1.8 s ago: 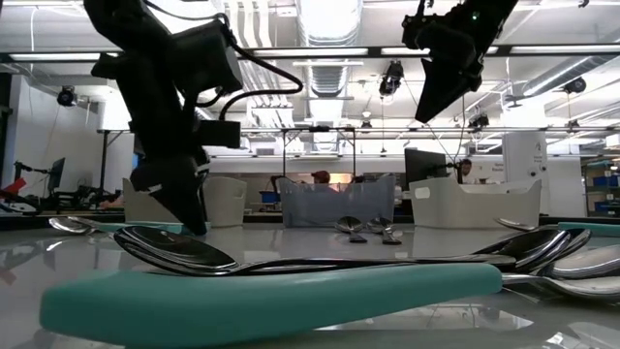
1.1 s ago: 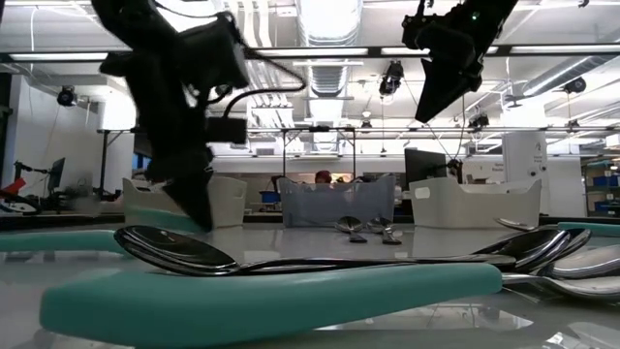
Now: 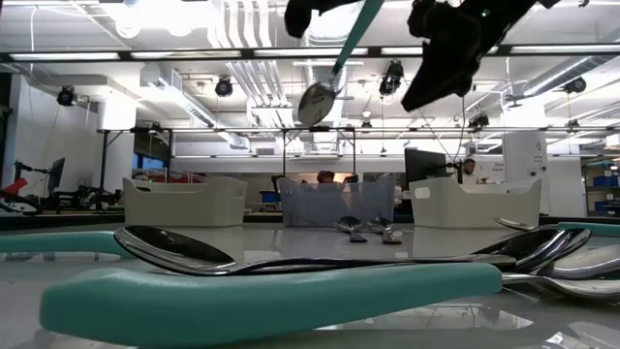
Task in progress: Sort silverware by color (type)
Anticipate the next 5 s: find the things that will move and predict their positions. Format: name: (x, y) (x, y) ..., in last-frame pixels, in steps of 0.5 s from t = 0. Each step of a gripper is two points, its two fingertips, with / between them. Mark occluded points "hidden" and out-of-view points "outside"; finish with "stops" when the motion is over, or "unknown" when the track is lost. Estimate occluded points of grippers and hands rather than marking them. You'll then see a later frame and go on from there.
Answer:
teal-handled spoon: (341, 60) (349, 44) (351, 38) (351, 38) (373, 58) (411, 91) (449, 123) hidden hidden hidden hidden
robot's right gripper: (403, 103)/(405, 107) (394, 39)/(392, 46) (376, 12)/(374, 20) outside/(353, 4) outside (357, 12)/(357, 15) (429, 103)/(430, 102) (454, 166)/(454, 164) (462, 163)/(468, 157) (526, 164)/(531, 166) (595, 196)/(599, 196)

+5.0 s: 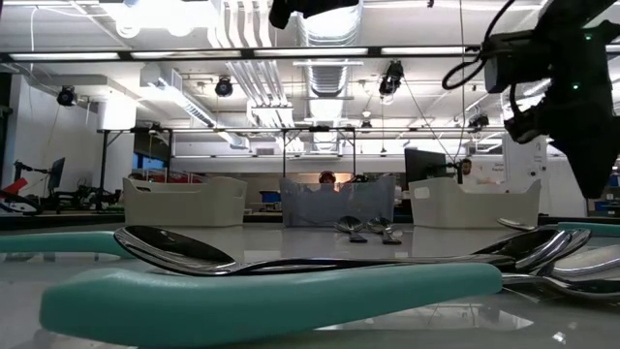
teal-handled spoon: (566, 228) (566, 228) (555, 210) (512, 166) (464, 125) hidden hidden hidden hidden hidden hidden
robot's left gripper: outside (359, 2)/outside (359, 6)/outside (359, 7)/outside (358, 14)/(371, 3) (356, 33)/(368, 24) (349, 55)/(361, 47) (336, 158)/(351, 154) (327, 193)/(342, 198) (330, 210)/(345, 218) (332, 215)/(352, 221)
robot's right gripper: (595, 196)/(599, 196) (607, 230)/(612, 231) (608, 238)/(609, 237) (504, 153)/(505, 155) (479, 146)/(479, 145) (489, 179)/(490, 176) (468, 158)/(474, 158) (452, 130)/(455, 134) (458, 121)/(459, 125) (479, 127)/(478, 130) (484, 128)/(482, 130)

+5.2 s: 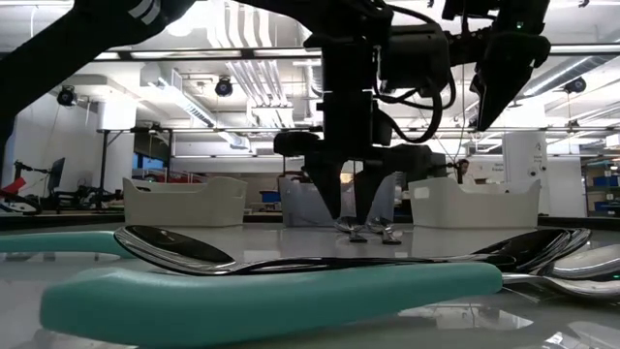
small silver spoon: (352, 229) (352, 229) (349, 226) (351, 203) (362, 152) (343, 176) (329, 192) hidden hidden hidden hidden
small silver spoon: (384, 230) (384, 230) (396, 230) (403, 231) stops
robot's left gripper: (335, 217)/(356, 223) (333, 242)/(353, 246) (341, 253)/(341, 253) (368, 181)/(368, 181) (361, 153)/(361, 153) (334, 176)/(334, 176) (324, 188)/(325, 189) (338, 168)/(341, 171) (314, 147)/(315, 148) (267, 110)/(267, 103) (183, 136)/(181, 130)
robot's right gripper: (485, 126)/(482, 128) (486, 118)/(483, 120) (487, 111)/(484, 114) (489, 110)/(486, 113) (486, 109)/(484, 112) (485, 109)/(484, 113) (484, 109)/(483, 112) (483, 111)/(483, 113) (498, 129)/(496, 130) (519, 161)/(515, 160) (509, 158)/(509, 159)

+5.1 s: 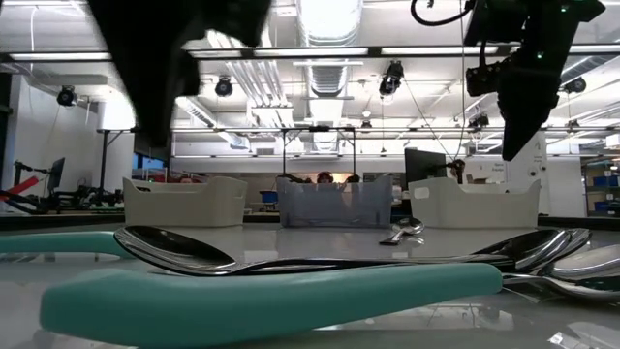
teal-handled spoon: (44, 242) (42, 242) (41, 242) (41, 242) (41, 242) (41, 242) (82, 215) (177, 164) (307, 98) (361, 54) (370, 28)
robot's left gripper: (156, 147)/(152, 140) (56, 235)/(42, 235) (77, 228)/(65, 230) (111, 215)/(102, 217) (108, 246)/(100, 250) (131, 252)/(126, 256) (138, 247)/(136, 250) (241, 157)/(242, 158) (350, 74)/(354, 72) outside outside
robot's right gripper: (507, 157)/(507, 158) (499, 153)/(500, 154) (499, 153)/(500, 154) (499, 153)/(500, 154) (497, 152)/(499, 154) (496, 152)/(498, 153) (495, 152)/(497, 153) (482, 147)/(484, 149) (422, 96)/(416, 103) (419, 49)/(406, 55) outside/(415, 7)

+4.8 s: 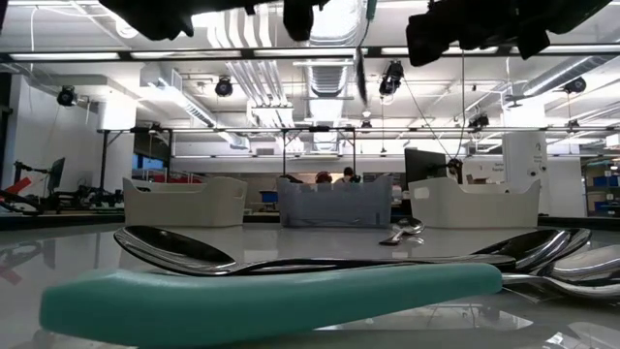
teal-handled spoon: (367, 29) (375, 25) (382, 22) (387, 21) (387, 23) (387, 19) (392, 74) (413, 71) (453, 148) (477, 186) hidden
robot's left gripper: outside outside outside outside outside outside (370, 43)/(386, 22) (357, 64)/(375, 49) (356, 66)/(375, 50) (357, 65)/(375, 49) (334, 149)/(353, 139)
robot's right gripper: (426, 10)/(410, 20) outside outside/(376, 2) outside outside outside (380, 81)/(380, 82) (384, 59)/(384, 60) (446, 152)/(446, 152) (465, 170)/(467, 169) (452, 154)/(454, 157)

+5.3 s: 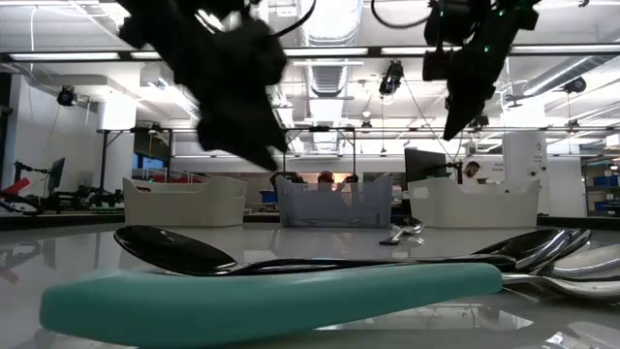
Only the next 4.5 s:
teal-handled spoon: hidden hidden hidden hidden hidden hidden (10, 27) (260, 62) (349, 94) (351, 98)
robot's left gripper: (278, 170)/(287, 154) (65, 156)/(13, 112) outside outside outside outside outside (276, 61)/(276, 60) (355, 88)/(358, 88) (355, 93)/(358, 92)
robot's right gripper: (447, 133)/(446, 137) (441, 124)/(438, 129) (435, 122)/(434, 127) (432, 120)/(433, 127) (432, 121)/(433, 127) (432, 121)/(433, 127) (432, 121)/(432, 126) (416, 128)/(416, 134) (387, 82)/(382, 92) (364, 67)/(363, 75)

